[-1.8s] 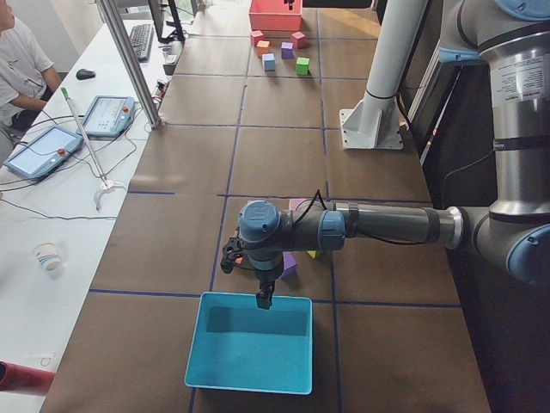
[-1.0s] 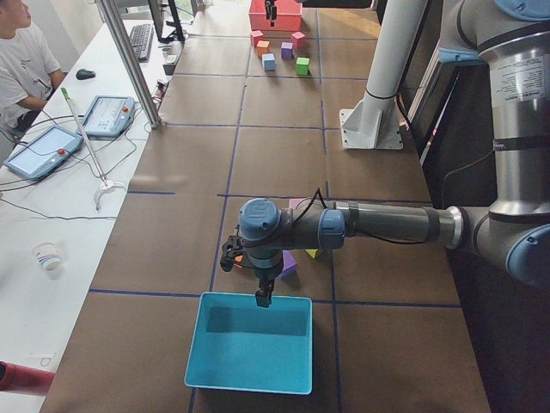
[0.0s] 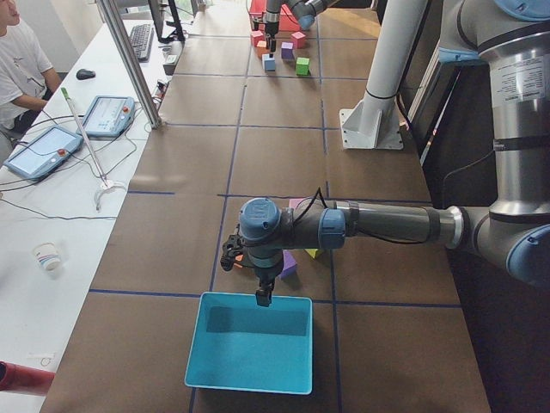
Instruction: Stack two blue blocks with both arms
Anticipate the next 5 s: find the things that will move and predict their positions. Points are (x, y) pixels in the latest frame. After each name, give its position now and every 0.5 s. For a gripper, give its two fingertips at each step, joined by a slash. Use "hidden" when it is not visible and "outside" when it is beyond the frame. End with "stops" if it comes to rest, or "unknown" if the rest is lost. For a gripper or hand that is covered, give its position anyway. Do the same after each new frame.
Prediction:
light blue block: (269, 62) (269, 62) (265, 79) (260, 98) (256, 116) (258, 120) stops
robot's left gripper: (268, 301)/(276, 270) (268, 301)/(276, 270) (269, 301)/(276, 271) (269, 301)/(276, 270) (269, 300)/(276, 270) (269, 301)/(277, 271) (269, 300)/(277, 270) (257, 291)/(267, 262) (231, 266)/(244, 240) (237, 228)/(246, 203) (248, 219)/(254, 197)
robot's right gripper: (273, 60)/(270, 52) (273, 68)/(270, 60) (271, 71)/(269, 65) (262, 90)/(261, 84) (257, 124)/(258, 117) (260, 131)/(261, 122) (256, 125)/(257, 113) (249, 77)/(248, 67) (263, 32)/(257, 24) (280, 6)/outside (288, 2)/outside

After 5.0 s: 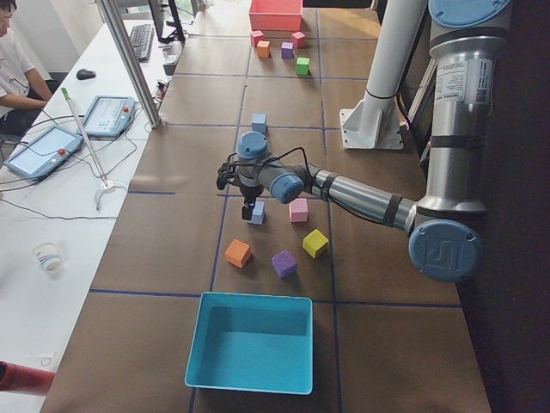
light blue block: (255, 213) (255, 213) (255, 212) (252, 198) (250, 179) (253, 137) (258, 118) (260, 111) (258, 112) (257, 113) hidden
robot's left gripper: (248, 219)/(254, 197) (249, 216)/(255, 197) (250, 223)/(256, 204) (254, 221)/(257, 210) (248, 186)/(252, 175) (252, 129)/(253, 120) (259, 115)/(259, 107) (262, 116)/(263, 108) (259, 117)/(260, 109) (256, 116)/(257, 106) (256, 113)/(258, 100)

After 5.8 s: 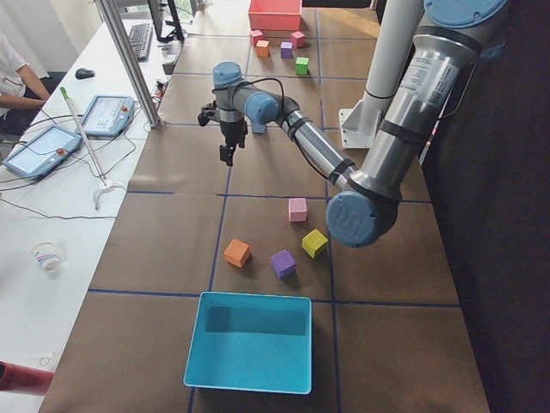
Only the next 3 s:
robot's left gripper: (231, 167)/(242, 151) (227, 244)/(240, 219) (257, 293)/(267, 264) (266, 305)/(274, 275) (269, 312)/(276, 282) stops

